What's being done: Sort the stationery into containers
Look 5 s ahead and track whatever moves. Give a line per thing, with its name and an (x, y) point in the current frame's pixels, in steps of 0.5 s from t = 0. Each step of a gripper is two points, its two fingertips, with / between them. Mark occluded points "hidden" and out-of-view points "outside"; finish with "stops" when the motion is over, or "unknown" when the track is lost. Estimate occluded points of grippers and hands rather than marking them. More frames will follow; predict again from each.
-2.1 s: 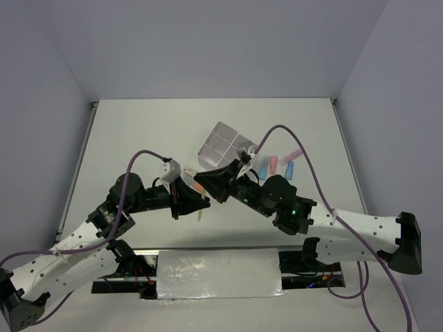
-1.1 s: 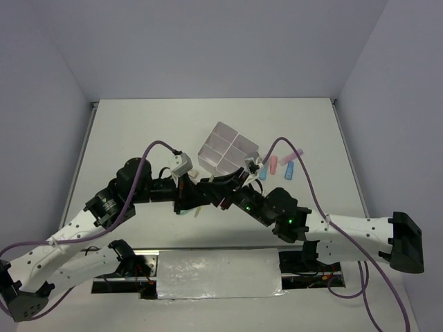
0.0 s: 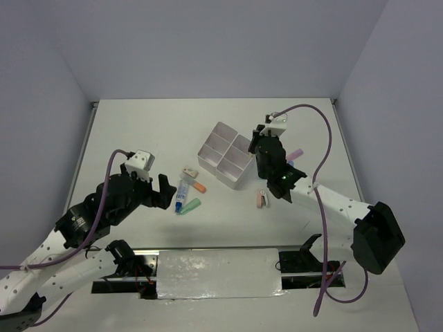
clear glue bottle with blue cap: (181, 196) (181, 196) (181, 196) (181, 196) (181, 196) (177, 194) (178, 189) (192, 188) (195, 191) (207, 183) (219, 173)
robot's left gripper: (152, 179)/(176, 188) (156, 180)/(180, 189) (156, 180)/(180, 187) (165, 191)/(188, 193) (170, 193)/(187, 193) (174, 198)/(179, 198) (173, 192)/(182, 192) (191, 191)/(197, 194) (194, 192)/(199, 196) (181, 166)/(196, 177) (190, 165)/(201, 178)
robot's right gripper: (256, 131)/(257, 131) (250, 124)/(251, 124) (245, 128)/(257, 128) (233, 150)/(248, 148) (235, 177)/(248, 173) (230, 186)/(243, 181) (219, 190)/(233, 183) (195, 180)/(211, 180) (189, 180)/(197, 181) (212, 175)/(215, 179) (224, 160)/(223, 165)

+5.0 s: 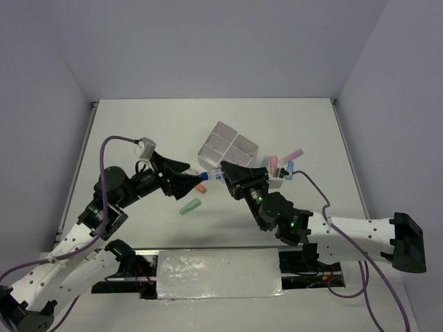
clear glue bottle with blue cap: (219, 174) (214, 173) (213, 174) (212, 173) (211, 171) (207, 155) (206, 129) (210, 129) hidden hidden (221, 133)
robot's left gripper: (190, 166)/(201, 178) (194, 169)/(202, 185) (200, 170)/(206, 182) (203, 172)/(206, 177) (202, 171)/(205, 175) (194, 156)/(199, 159) (201, 129)/(207, 131) (207, 128)/(214, 130) (213, 131)/(219, 133) (210, 130)/(224, 135) (195, 124)/(218, 129)
robot's right gripper: (223, 161)/(222, 166) (223, 159)/(222, 163) (220, 160)/(220, 165) (219, 160)/(218, 164) (218, 158)/(218, 167) (234, 159)/(237, 172) (276, 158)/(285, 173) (288, 167)/(300, 180) (286, 169)/(299, 181) (284, 170)/(298, 182) (274, 173)/(291, 182)

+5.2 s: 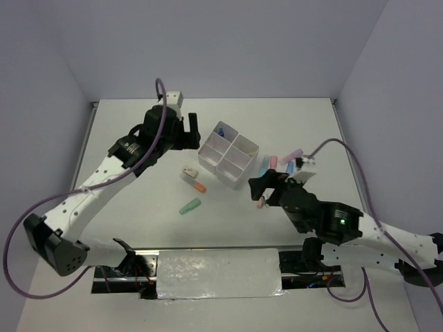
small green cutter: (190, 206) (190, 206) (190, 206) (190, 206) (195, 207) (199, 207) hidden hidden hidden hidden hidden
robot's left gripper: (174, 135)/(199, 136) (131, 167)/(158, 165) (104, 179)/(132, 170) (108, 178)/(135, 170) (106, 178)/(134, 170) (106, 178)/(133, 170) (105, 179)/(132, 170) (106, 177)/(133, 169) (109, 176)/(137, 170) stops
robot's right gripper: (249, 179)/(272, 181) (193, 200)/(215, 190) (180, 197)/(202, 201) (187, 204)/(199, 207) (192, 207)/(199, 208) (196, 209)/(203, 207) (206, 213)/(210, 211) (212, 148)/(217, 144) (216, 146)/(219, 141) (215, 149)/(219, 141) (233, 131)/(245, 123)

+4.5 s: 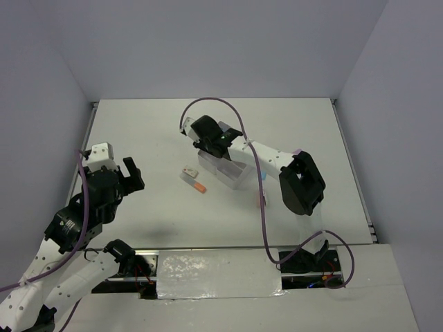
robot's right gripper: (216, 148)/(220, 141) (221, 138)/(231, 128) (298, 151)/(311, 154) (288, 167)/(300, 170) (289, 174)/(295, 175) (281, 162)/(287, 163) (215, 145)/(219, 141) (218, 148)/(223, 142) (227, 140)/(246, 128) (281, 150)/(292, 151) (273, 164)/(282, 165)

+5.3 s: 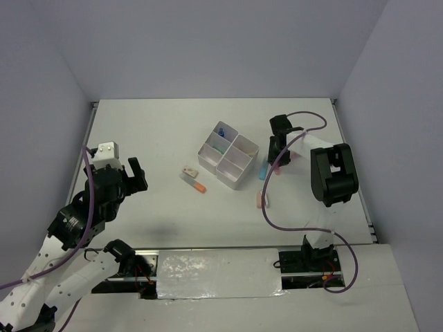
small pink cutter: (278, 165) (278, 154) hidden (221, 144) (217, 148) stops
purple highlighter: (291, 157) (291, 157) hidden hidden hidden (291, 157) (291, 157) (291, 157) (293, 158) (292, 159) (259, 141)
robot's right gripper: (273, 164)/(279, 165) (275, 152)/(280, 153) (216, 136)/(221, 132) (214, 142)/(220, 136) (216, 137)/(233, 127) (278, 149)/(298, 155) (293, 152)/(310, 162) (293, 142)/(306, 152) (301, 153)/(306, 158) (301, 155)/(305, 158) (270, 124)/(276, 125)

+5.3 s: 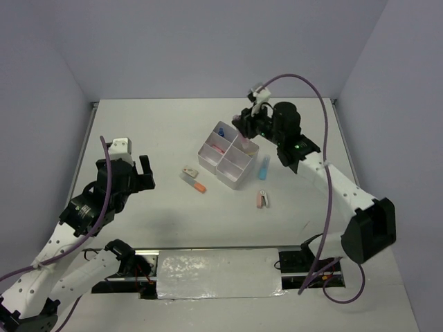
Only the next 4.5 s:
purple highlighter: (241, 131) (233, 142) (235, 158) stops
light blue highlighter: (264, 167) (264, 167) (264, 167) (264, 167) (264, 167) (264, 167) (264, 167) (266, 168) (270, 171) (271, 172)
robot's left gripper: (124, 173)/(151, 171) (125, 173)/(152, 171) (126, 173)/(153, 171) (127, 173)/(153, 172) (127, 173)/(153, 172) (127, 173)/(153, 172) (126, 173)/(153, 171) (127, 172)/(153, 171) (126, 172)/(152, 171) (137, 173)/(163, 173)
robot's right gripper: (233, 121)/(238, 117) (223, 136)/(226, 132) (223, 149)/(226, 145) (223, 148)/(229, 140) (261, 130)/(284, 131) (274, 164)/(285, 168) (262, 167)/(273, 171) (261, 168)/(270, 172) (266, 172)/(270, 173) (272, 163)/(277, 164)

